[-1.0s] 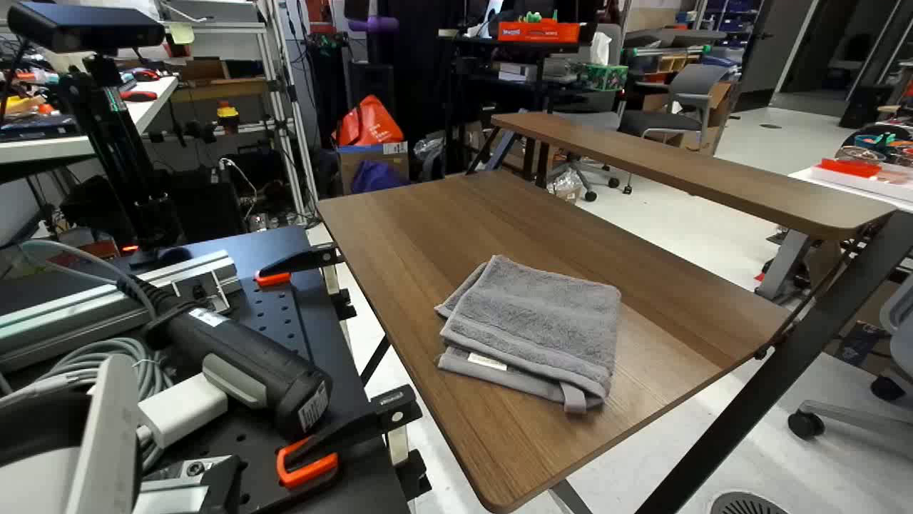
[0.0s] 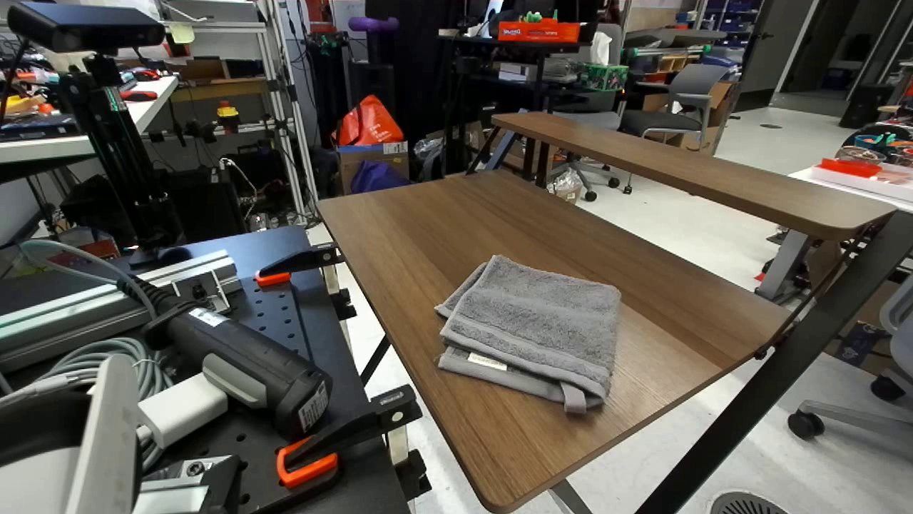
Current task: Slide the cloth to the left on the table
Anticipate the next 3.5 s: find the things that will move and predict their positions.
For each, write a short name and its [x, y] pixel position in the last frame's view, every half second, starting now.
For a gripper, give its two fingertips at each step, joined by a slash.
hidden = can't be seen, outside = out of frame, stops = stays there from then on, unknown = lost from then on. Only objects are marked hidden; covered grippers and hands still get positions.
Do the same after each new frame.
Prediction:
folded gray cloth: [532, 330] [532, 330] [532, 330] [532, 330] [526, 312] [513, 279] [500, 237] [496, 222]
gripper: outside/[380, 15] [497, 51]/[497, 68] [543, 208]/[553, 185] [504, 310]/[523, 269] [481, 346]/[500, 304] [476, 315]/[486, 282] [473, 264]/[474, 241] [477, 234]/[474, 216]

